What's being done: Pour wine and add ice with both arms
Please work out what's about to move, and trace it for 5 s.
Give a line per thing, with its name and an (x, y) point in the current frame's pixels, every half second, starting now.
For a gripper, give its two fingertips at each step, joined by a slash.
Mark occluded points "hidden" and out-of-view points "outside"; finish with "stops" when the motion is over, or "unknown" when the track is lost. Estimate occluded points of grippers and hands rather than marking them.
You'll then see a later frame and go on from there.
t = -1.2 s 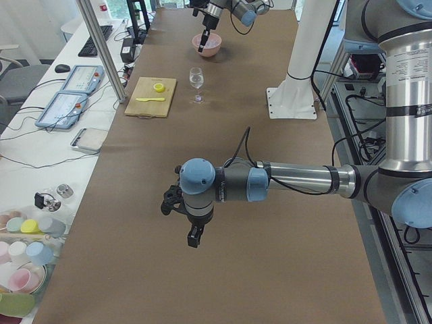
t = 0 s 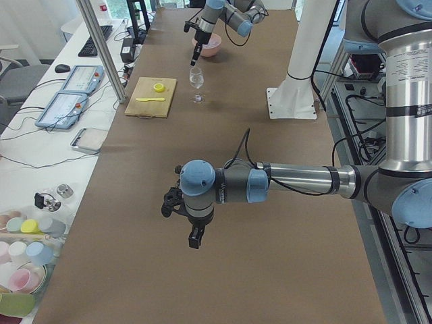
small ice cube: (192, 65) (194, 67) (196, 68) (197, 70) (197, 76) (196, 80) stops
robot's right gripper: (191, 66)/(191, 64) (193, 67)/(193, 66) (196, 69)/(196, 67) (196, 69)/(196, 67) (195, 68)/(196, 65) (192, 58)/(195, 53) (193, 40)/(194, 33) (200, 20)/(198, 11) (218, 8)/outside (221, 6)/outside (221, 7)/outside

